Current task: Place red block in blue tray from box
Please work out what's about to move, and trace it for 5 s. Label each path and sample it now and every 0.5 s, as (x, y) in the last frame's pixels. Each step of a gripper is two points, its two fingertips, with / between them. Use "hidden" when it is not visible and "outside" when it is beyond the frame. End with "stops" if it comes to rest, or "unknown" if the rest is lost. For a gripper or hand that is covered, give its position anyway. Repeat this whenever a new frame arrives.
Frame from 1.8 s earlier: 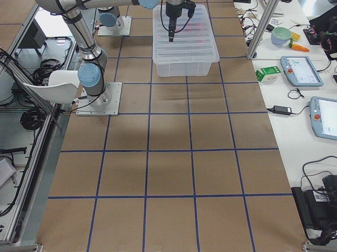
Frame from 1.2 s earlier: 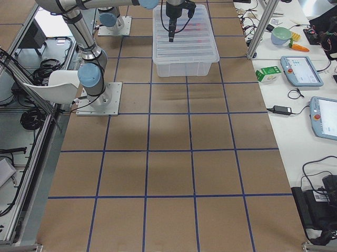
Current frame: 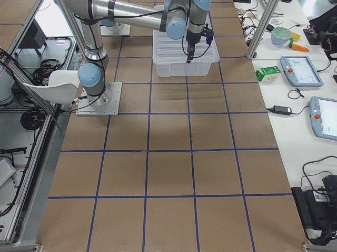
clear plastic box lid: (183, 33) (183, 33) (183, 33) (183, 35) (184, 39) (184, 42) (185, 45) (185, 48) stops
robot's right gripper: (188, 52)/(188, 62) (191, 58)/(190, 69) (192, 60)/(192, 71) (194, 63)/(194, 74) (195, 69)/(195, 81) (195, 74)/(196, 85) (196, 77)/(196, 89) (195, 80)/(196, 92) (195, 81)/(196, 93) (195, 78)/(196, 90) (194, 71)/(194, 83)

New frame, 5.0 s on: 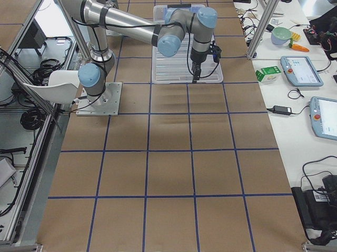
robot's left gripper: outside (179, 5)/(177, 12) (178, 12)/(176, 18) (176, 14)/(179, 20) (173, 16)/(180, 21) (170, 20)/(179, 24) (168, 23)/(177, 28) (170, 26)/(179, 30) (171, 27)/(180, 31) stops
robot's right gripper: (194, 71)/(194, 83) (185, 59)/(185, 71) (181, 55)/(181, 67) (180, 56)/(180, 67) (180, 56)/(180, 68) (179, 56)/(179, 68) (178, 55)/(178, 67) (176, 52)/(176, 64) (177, 48)/(176, 59) (177, 51)/(177, 62) (178, 51)/(177, 63)

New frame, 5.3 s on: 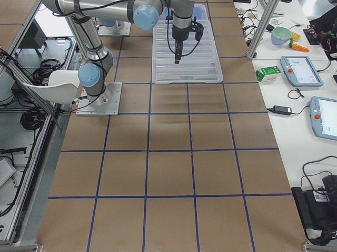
robot's left gripper: (170, 29)/(179, 33) (170, 29)/(179, 33) (170, 30)/(178, 33) (173, 32)/(176, 33) (175, 30)/(178, 31) (176, 26)/(179, 27) (177, 15)/(180, 17) outside/(181, 2) outside (177, 1)/(178, 2) (178, 8)/(179, 9)

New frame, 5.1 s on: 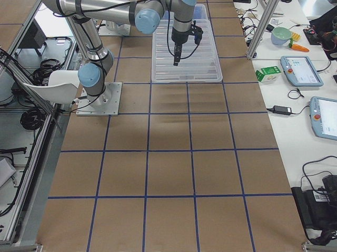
clear plastic box lid: (184, 49) (184, 49) (184, 49) (184, 49) (184, 49) (184, 48) (184, 48) (184, 43) (184, 39) (183, 35) (183, 32)
robot's left gripper: (179, 9)/(179, 10) (179, 5)/(182, 9) outside outside outside outside stops
robot's right gripper: (177, 53)/(176, 65) (177, 54)/(176, 66) (182, 66)/(181, 79) (186, 78)/(186, 91) (185, 82)/(185, 95) (184, 85)/(184, 97) (183, 83)/(182, 96) (184, 79)/(183, 91) (185, 72)/(183, 84) (185, 66)/(183, 77) (184, 64)/(182, 74)

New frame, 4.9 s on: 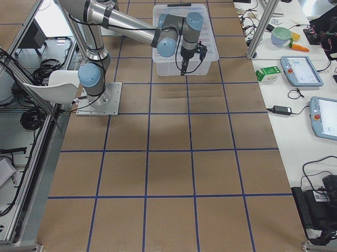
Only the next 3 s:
robot's right gripper: (184, 64)/(182, 75) (188, 59)/(186, 70) (185, 42)/(182, 53) (178, 35)/(174, 45) stops

